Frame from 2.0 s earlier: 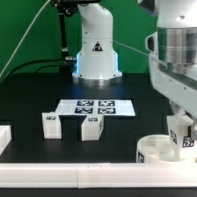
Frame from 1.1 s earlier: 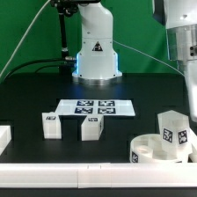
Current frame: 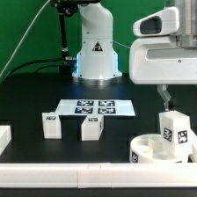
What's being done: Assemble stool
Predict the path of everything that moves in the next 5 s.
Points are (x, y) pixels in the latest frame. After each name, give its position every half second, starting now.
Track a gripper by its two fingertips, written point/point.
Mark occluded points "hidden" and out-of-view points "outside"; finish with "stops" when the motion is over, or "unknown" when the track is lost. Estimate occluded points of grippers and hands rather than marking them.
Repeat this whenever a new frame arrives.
round white stool seat: (159, 153) (159, 153) (159, 153) (159, 153) (159, 153) (161, 153) (165, 154) (165, 152) (164, 150) (163, 150) (163, 152)
white tagged stool leg: (175, 135) (175, 135) (175, 135) (176, 135) (178, 135) (180, 137) (185, 141) (186, 144) (188, 147) (187, 146) (187, 142)
gripper: (177, 110)/outside (168, 113)/outside (163, 122)/outside (161, 133)/(195, 129) (168, 132)/(188, 132) (172, 133)/(192, 136) (181, 133)/(193, 140) (184, 133)/(191, 141) (192, 135)/(188, 142) outside/(195, 142) outside/(195, 144)

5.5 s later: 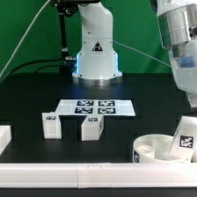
round white stool seat: (162, 153) (161, 153) (159, 153) (159, 153) (159, 153) (159, 153) (160, 153) (162, 154) (165, 154) stops
white tagged stool leg: (186, 139) (184, 139) (183, 139) (183, 139) (183, 139) (183, 139) (183, 139) (181, 141) (180, 143) (170, 143) (158, 142)
gripper: outside (195, 117)/outside (180, 113)/outside (177, 116)/outside (181, 122)/outside (171, 131)/(185, 122) (170, 139)/(184, 131) (169, 137)/(184, 133) (165, 137)/(185, 136) (161, 137)/(182, 140) (156, 135)/(174, 140)

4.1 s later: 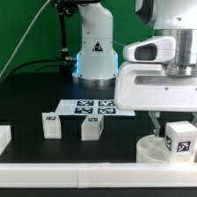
white tagged stool leg: (180, 143) (168, 143) (156, 142) (149, 140) stops
gripper: (165, 137)/(185, 137) (160, 137)/(181, 141) (155, 134)/(172, 140) (153, 132)/(164, 139) (149, 131)/(168, 142) (152, 106)/(174, 113) (151, 107)/(173, 114) (125, 88)/(153, 89) (119, 89)/(155, 89) (82, 101)/(119, 101) (77, 105)/(113, 103)

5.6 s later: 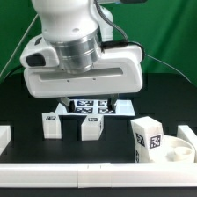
white tagged stool leg: (92, 127) (92, 127) (92, 127) (92, 127) (93, 127) (94, 127) (98, 111) (111, 102) (144, 98) (175, 95) (181, 97)
gripper: (74, 111)/(108, 109) (70, 115)/(102, 115) (68, 115)/(100, 116) (78, 125)/(109, 127) (81, 128)/(107, 130) (86, 128)/(101, 129) (86, 118)/(102, 119) (108, 98)/(125, 101) (124, 98)/(142, 101) (158, 86)/(178, 86) (194, 79)/outside

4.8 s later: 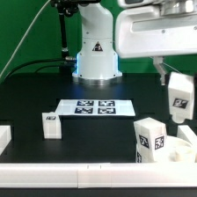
round white stool seat: (166, 155) (166, 155) (166, 155) (166, 155) (166, 155) (166, 155) (157, 155) (149, 155) stops
white tagged stool leg: (151, 141) (151, 141) (151, 141) (151, 141) (151, 141) (151, 141) (144, 141) (136, 141) stops
white tagged stool leg: (181, 97) hidden (182, 97) (179, 101) (178, 103) (176, 105) (172, 107) (169, 109) (163, 115) (163, 120) (165, 124)
gripper: (173, 84)/(195, 83) outside (174, 81)/(195, 78) (170, 85)/(190, 82) (161, 85)/(182, 82) (166, 88)/(187, 85) (138, 85)/(158, 81) (157, 95)/(177, 90) (151, 101)/(171, 96) (150, 108)/(170, 104) (152, 109)/(172, 105)

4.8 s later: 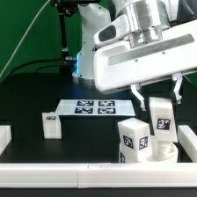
round white stool seat: (148, 154) (152, 154) (154, 155) (155, 155) stops
white tagged stool leg: (135, 141) (139, 141) (141, 142) (143, 142) (145, 141) stops
white tagged stool leg: (163, 124) (167, 124) (171, 119) (174, 124) (173, 130) (172, 131) (170, 130) stops
gripper: (151, 109)/(171, 105) (155, 109)/(175, 105) (159, 105)/(179, 101) (162, 110)/(182, 106) (160, 117)/(180, 112) (161, 117)/(180, 113) (152, 119)/(190, 111) (151, 119)/(190, 111) (158, 103)/(195, 95) (155, 105)/(194, 97) (140, 98)/(178, 90)

